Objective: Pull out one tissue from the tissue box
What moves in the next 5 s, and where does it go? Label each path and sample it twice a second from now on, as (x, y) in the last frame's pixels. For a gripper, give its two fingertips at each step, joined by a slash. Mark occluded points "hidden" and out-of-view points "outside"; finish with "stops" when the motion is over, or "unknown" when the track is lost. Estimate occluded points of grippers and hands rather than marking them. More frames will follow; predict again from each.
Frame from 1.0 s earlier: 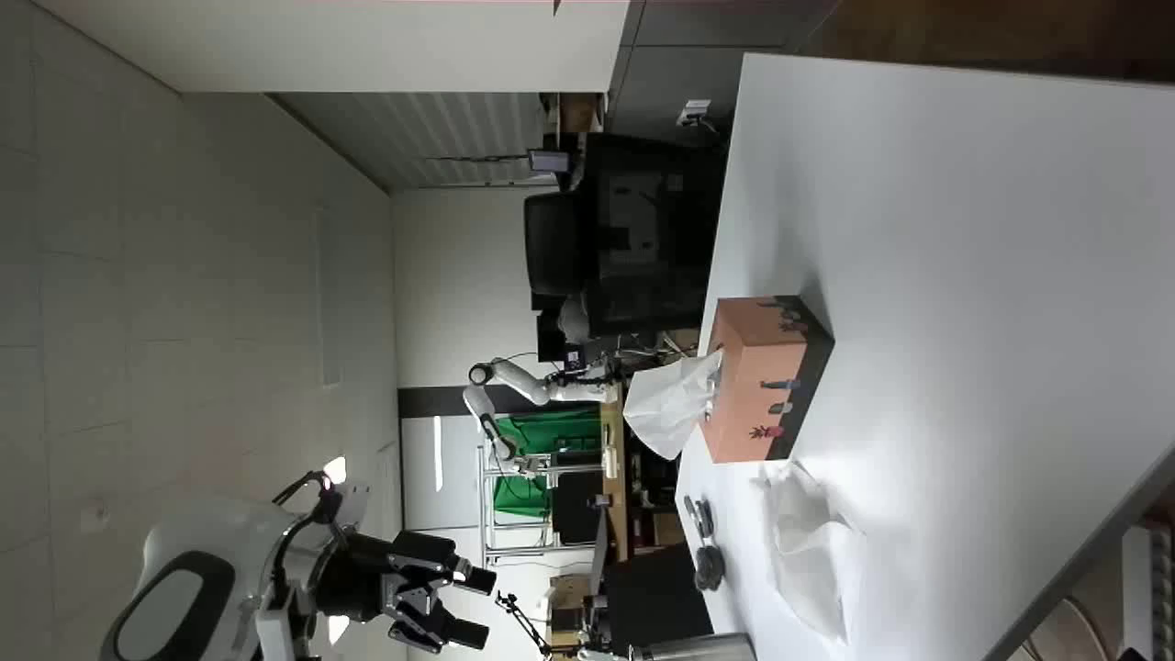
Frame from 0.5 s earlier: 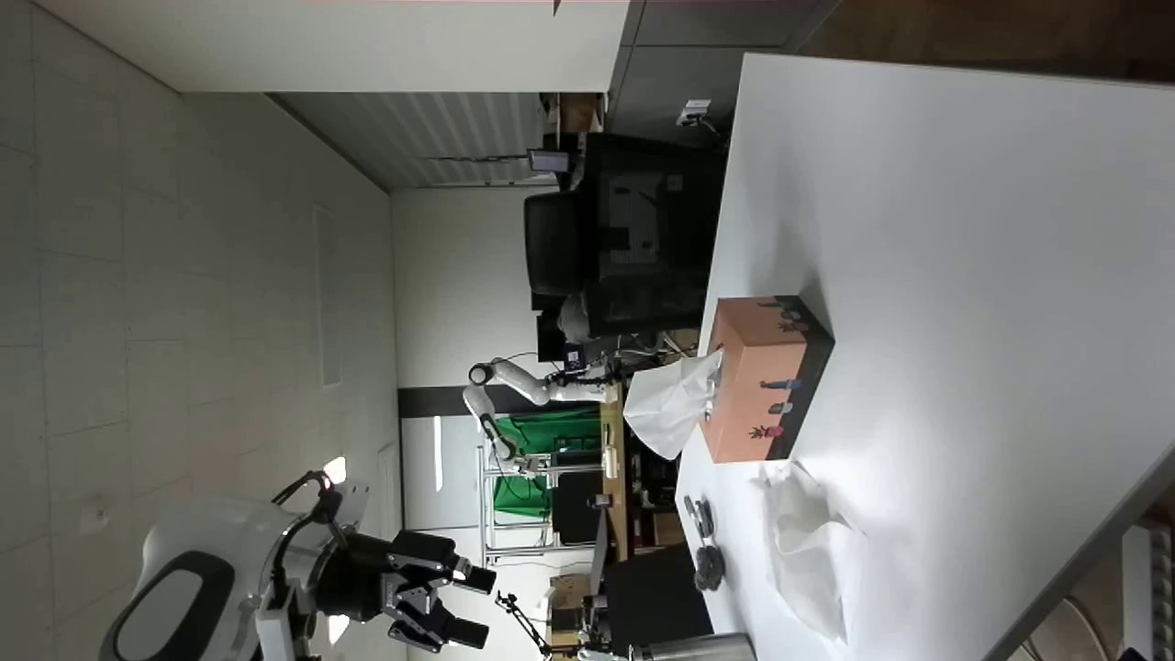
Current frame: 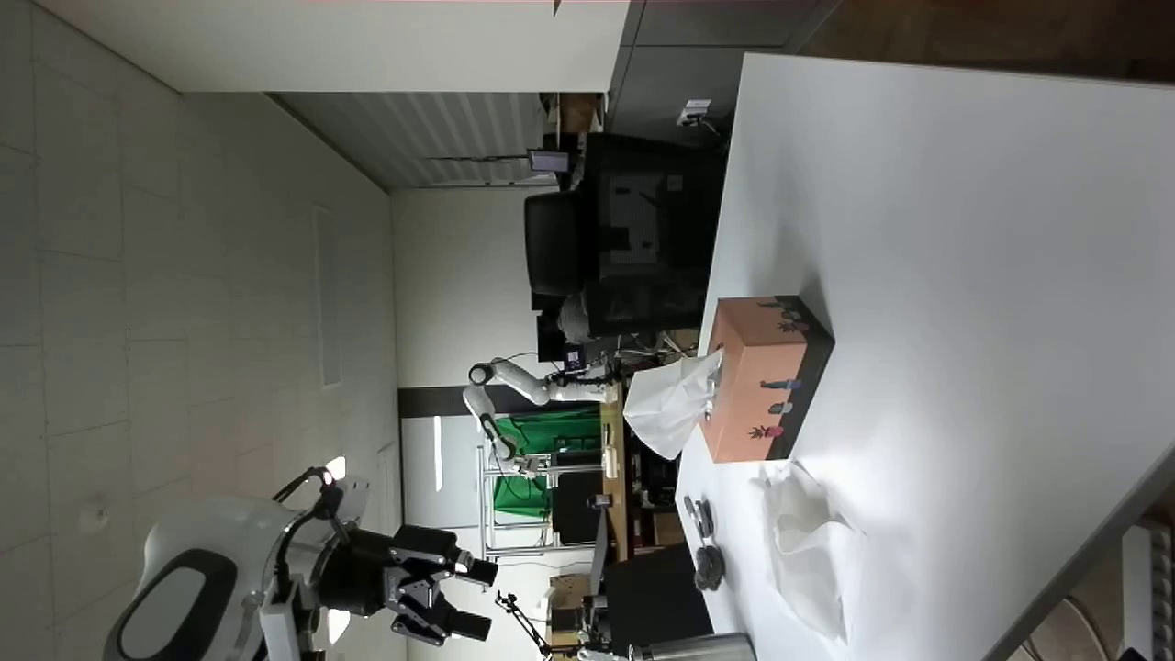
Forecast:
white tissue: (670, 404) (670, 404) (670, 404) (670, 404) (670, 404) (670, 404) (671, 404) (665, 408) (649, 417) (640, 441) (665, 482)
black robot gripper: (496, 575)/(488, 630) (539, 461)/(507, 526) (564, 386)/(558, 435) (570, 371)/(563, 418) (595, 356)/(591, 387) (633, 370)/(640, 385) (656, 394)/(663, 402) (650, 413)/(654, 418) (624, 427)/(626, 432) (606, 459)/(608, 463) (633, 511)/(636, 517)

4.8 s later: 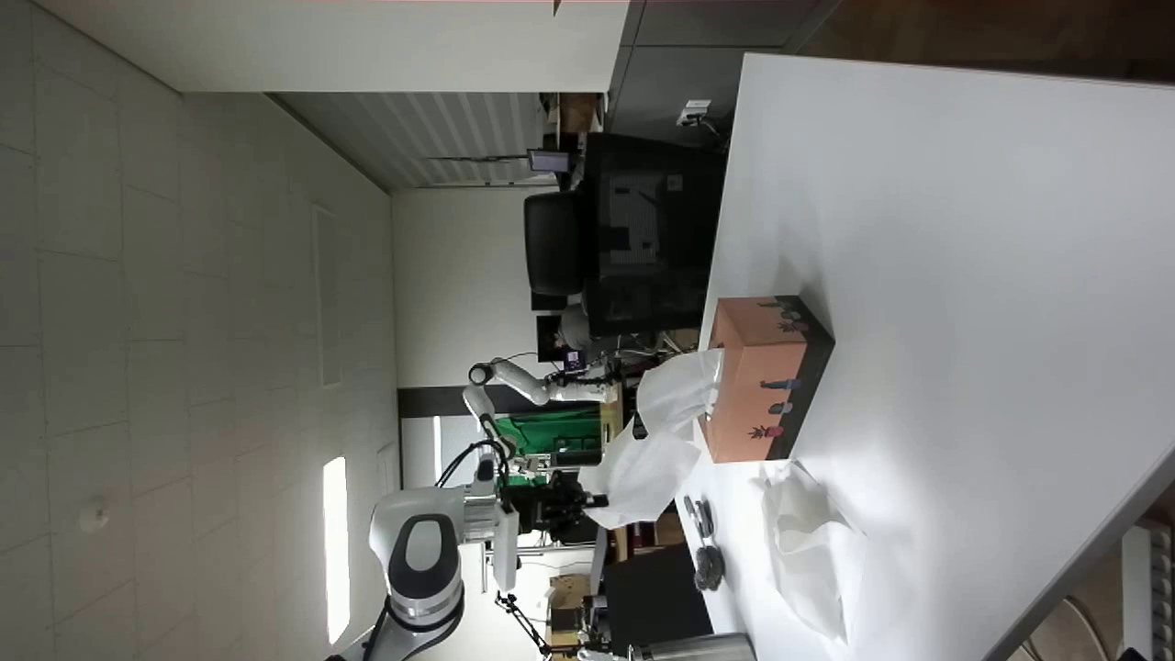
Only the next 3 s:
white tissue: (641, 476) (701, 491) (741, 508) (768, 519) (772, 516) stops
black robot gripper: (606, 498)/(608, 503) (675, 532)/(678, 538) (713, 540)/(714, 545) (735, 538)/(736, 548) (731, 521)/(735, 544) (727, 504)/(733, 540) (725, 494)/(732, 538)

